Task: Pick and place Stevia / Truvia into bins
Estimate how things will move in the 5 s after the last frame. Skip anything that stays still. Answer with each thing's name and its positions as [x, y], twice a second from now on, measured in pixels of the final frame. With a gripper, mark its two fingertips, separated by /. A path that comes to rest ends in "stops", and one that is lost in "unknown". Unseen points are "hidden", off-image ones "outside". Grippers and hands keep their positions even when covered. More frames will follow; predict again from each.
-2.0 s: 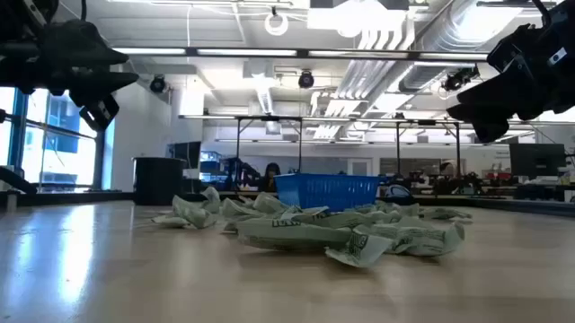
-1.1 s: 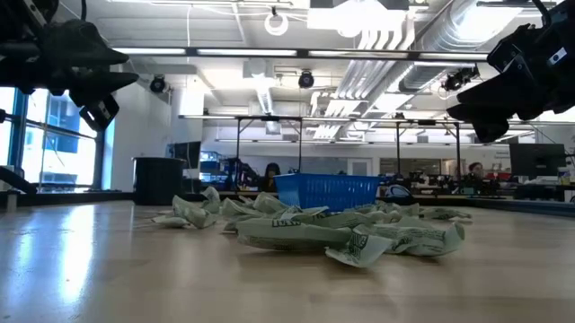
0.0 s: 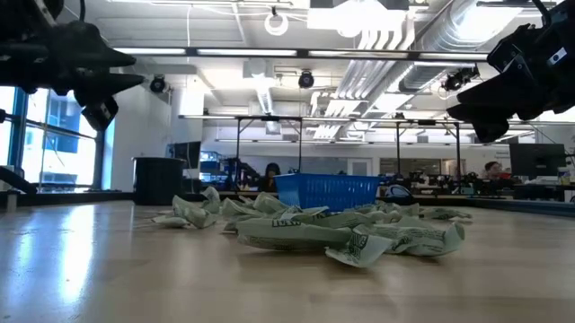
green sweetener packet: [410, 207] [410, 207] [410, 207] [410, 207] [410, 207] [410, 207] [410, 207] [412, 205] [420, 194] hidden hidden
robot's left gripper: [143, 83]/[135, 64] [150, 84]/[150, 64] [153, 68]/[151, 52] [163, 52]/[160, 35] [168, 63]/[167, 45] [169, 74]/[169, 56] [163, 86]/[165, 70] [161, 87]/[164, 72] [162, 89]/[165, 73] [167, 87]/[169, 70] [167, 86]/[169, 69]
robot's right gripper: [459, 101]/[449, 114] [459, 101]/[449, 114] [438, 52]/[434, 71] outside/[425, 19] [387, 93]/[396, 98] [408, 169]/[413, 168] [418, 205]/[407, 201] [426, 223]/[419, 222] [418, 180]/[418, 180] [340, 156]/[340, 157] [369, 155]/[373, 154]

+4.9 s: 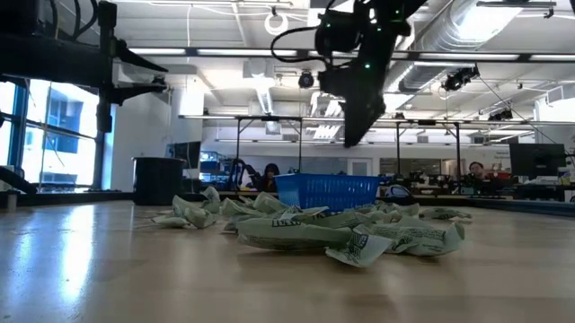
blue plastic basket: [327, 193] [322, 193] [317, 193] stops
green sweetener packet: [381, 205] [380, 205] [379, 205] [378, 204] [376, 195] [374, 186] hidden hidden hidden hidden hidden
robot's right gripper: [349, 148]/[354, 148] [396, 177]/[394, 175] [375, 188]/[376, 188] [388, 193]/[388, 192] [375, 209]/[376, 208] [387, 211]/[387, 211] [334, 143]/[334, 143] [325, 150]/[329, 151] [304, 147]/[309, 150] [315, 170]/[315, 170] [342, 155]/[342, 155]

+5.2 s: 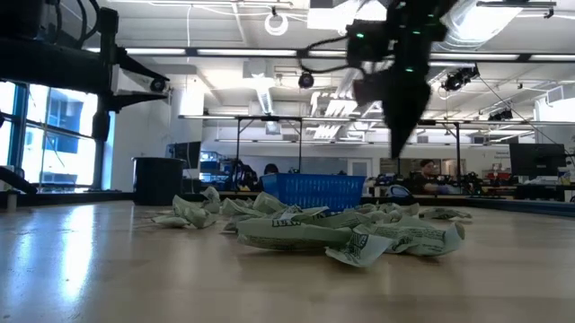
green sweetener packet: [445, 214] [445, 214] [445, 214] [442, 213] [415, 199] [323, 153] hidden hidden hidden hidden hidden
green sweetener packet: [388, 210] [388, 210] [388, 210] [388, 210] [388, 210] [388, 210] [388, 210] [388, 210] [385, 208] [371, 181] [334, 135]
robot's left gripper: [168, 96]/[170, 79] [167, 103]/[170, 86] [167, 103]/[170, 86] [167, 103]/[170, 86] [166, 105]/[169, 89] [166, 105]/[169, 89] [168, 97]/[170, 80] [173, 98]/[176, 81] [172, 98]/[176, 81] [170, 104]/[175, 88] [170, 105]/[175, 89]
robot's right gripper: [395, 159]/[394, 160] [436, 189]/[440, 192] [438, 207]/[443, 208] [445, 218]/[448, 219] [411, 191]/[412, 191] [318, 171]/[319, 172] [331, 139]/[337, 138] [397, 176]/[396, 175] [390, 207]/[399, 206] [397, 208]/[398, 208] [328, 109]/[328, 109]

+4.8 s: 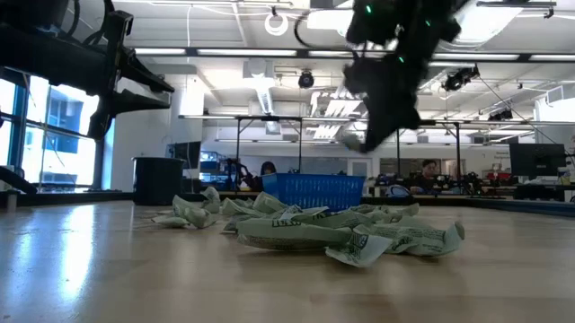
green sweetener packet: [353, 141] [305, 127] hidden hidden hidden hidden hidden hidden hidden hidden hidden
green sweetener packet: [403, 213] [403, 213] [403, 213] [403, 213] [403, 213] [403, 214] [412, 203] [312, 144] hidden hidden hidden
robot's left gripper: [170, 105]/[175, 89] [170, 106]/[174, 90] [169, 107]/[173, 91] [167, 115]/[171, 99] [167, 115]/[171, 98] [167, 115]/[172, 99] [167, 116]/[172, 100] [166, 119]/[171, 103] [171, 105]/[175, 88] [171, 101]/[175, 86] [153, 127]/[168, 118]
robot's right gripper: [363, 150]/[363, 151] [313, 138]/[314, 138] [325, 142]/[335, 146] [408, 164]/[398, 164] [416, 208]/[401, 204] [421, 229]/[409, 227] [420, 206]/[419, 206] [313, 148]/[314, 148] [317, 135]/[322, 138] [412, 138]/[414, 139] [445, 163]/[444, 164]

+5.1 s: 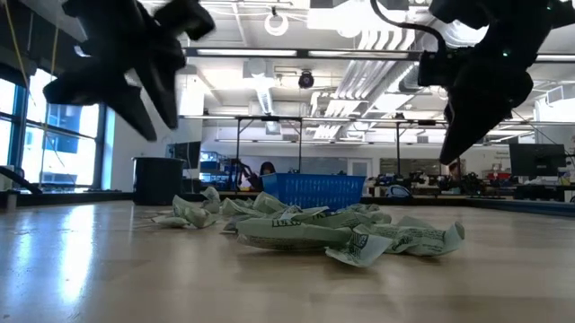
green sweetener packet: [172, 221] [172, 221] [176, 216] [209, 139] [281, 122] hidden hidden hidden hidden hidden hidden
green sweetener packet: [377, 219] [377, 219] [377, 219] [377, 219] [377, 219] [377, 219] [377, 219] [377, 219] [331, 174] [307, 135] hidden
robot's left gripper: [156, 146]/[179, 133] [152, 202]/[191, 190] [175, 218]/[180, 217] [222, 122]/[222, 122] [284, 131]/[288, 127] [270, 110]/[284, 92] [226, 80]/[239, 60] [210, 60]/[224, 35] [208, 69]/[222, 48] [201, 99]/[214, 88] [185, 104]/[180, 93]
robot's right gripper: [442, 162]/[440, 163] [435, 158]/[433, 158] [429, 156]/[430, 157] [420, 148]/[424, 151] [418, 131]/[424, 138] [430, 134]/[426, 141] [413, 193]/[389, 194] [398, 241]/[368, 233] [342, 209]/[341, 209] [318, 151]/[319, 152] [332, 152]/[333, 154]

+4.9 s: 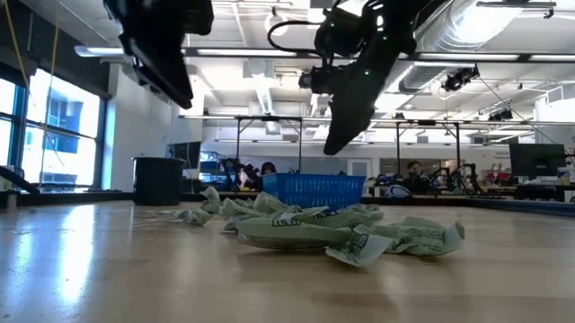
green sweetener packet: [194, 216] [194, 216] [194, 216] [194, 216] [194, 216] [195, 216] [246, 158] hidden hidden hidden hidden
robot's left gripper: [190, 107]/[191, 98] [197, 149]/[184, 143] [204, 171]/[184, 170] [212, 186]/[193, 190] [223, 183]/[185, 190] [201, 220]/[177, 226] [209, 169]/[205, 169] [299, 137]/[299, 137] [240, 143]/[235, 138] [230, 172]/[217, 174] [221, 188]/[208, 190]
robot's right gripper: [326, 153]/[328, 155] [364, 119]/[359, 115] [426, 124]/[426, 122] [436, 133]/[436, 131] [436, 134]/[435, 130] [436, 134]/[435, 131] [436, 133]/[435, 130] [457, 132]/[454, 130] [464, 129]/[462, 128] [450, 132]/[449, 129] [449, 132]/[450, 129]

